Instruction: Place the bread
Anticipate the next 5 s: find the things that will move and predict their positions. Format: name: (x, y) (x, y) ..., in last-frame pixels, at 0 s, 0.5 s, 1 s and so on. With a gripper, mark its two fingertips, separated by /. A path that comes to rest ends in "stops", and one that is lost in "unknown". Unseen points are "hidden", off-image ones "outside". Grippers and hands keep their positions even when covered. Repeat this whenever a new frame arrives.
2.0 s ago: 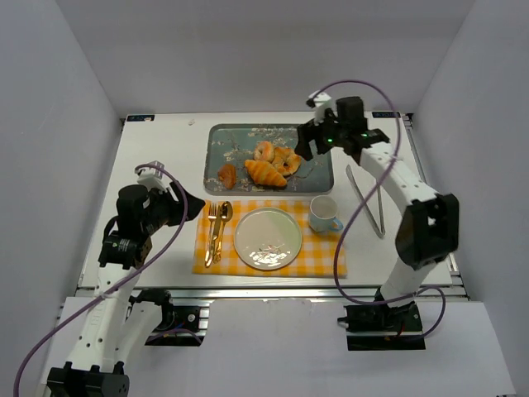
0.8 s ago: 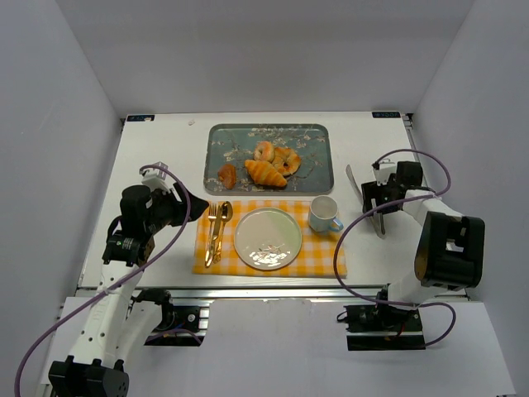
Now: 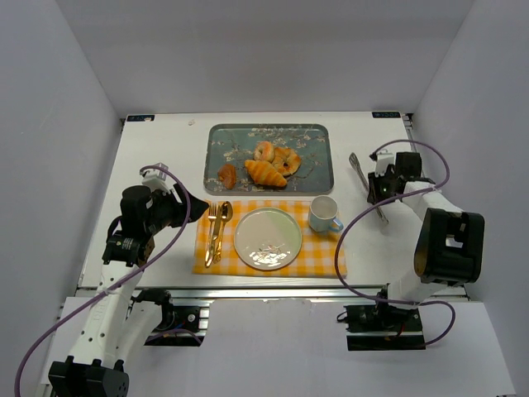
metal tongs: (369, 187) (284, 144) (245, 167) (245, 175) (245, 174) stops
robot's left gripper: (192, 207)/(207, 203) (191, 209)/(207, 205) (186, 215)/(202, 211) (184, 218)/(201, 213) stops
robot's right gripper: (368, 199)/(371, 198) (293, 161)/(299, 155) (253, 176)/(260, 167) (250, 185)/(258, 174) (251, 183)/(260, 172) (251, 182)/(259, 172) (251, 177)/(260, 166) (251, 182)/(260, 171) (254, 183)/(258, 178) stops

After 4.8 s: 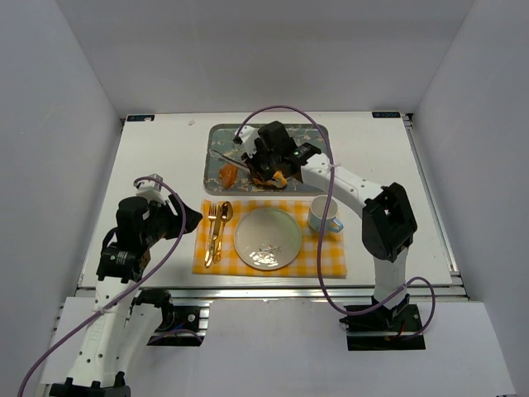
metal tongs: (243, 167) (249, 176) (254, 181) (257, 184) (254, 186) (249, 186) (246, 186) (246, 187) (247, 185) (245, 181) (256, 190)
brown bread slice: (227, 175) (228, 175) (228, 175) (228, 174) (228, 174) (228, 173) (227, 172) (225, 170) (224, 168) (223, 163) (225, 168)
robot's right gripper: (252, 176)/(254, 172) (256, 187)/(262, 178) (258, 190)/(265, 181) (263, 194)/(270, 185) (258, 196)/(268, 190) (251, 196)/(263, 194) (245, 194)/(256, 193) (246, 198)/(253, 198) (249, 196)/(253, 197) (248, 190)/(251, 190) (252, 194)/(255, 194)

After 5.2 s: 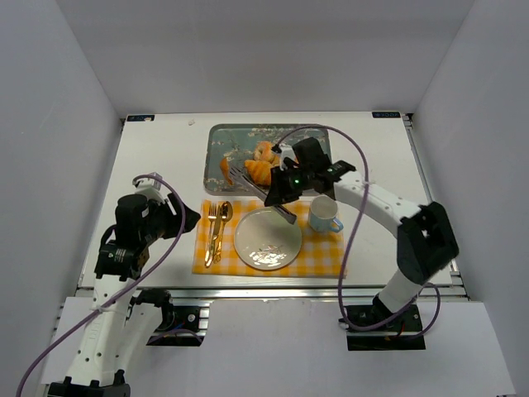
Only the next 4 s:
metal tongs: (261, 194) (288, 223) (303, 241) (301, 247) (303, 239) (309, 198) (353, 184) (371, 192) (370, 194)
brown bread slice: (226, 171) (245, 200) (258, 223) (259, 233) stops
robot's right gripper: (265, 204)/(268, 203) (303, 236)/(305, 232) (313, 251)/(315, 247) (311, 259)/(316, 248) (311, 248)/(313, 243) (314, 200)/(317, 197) (367, 191)/(371, 191) (362, 202)/(383, 203) unknown

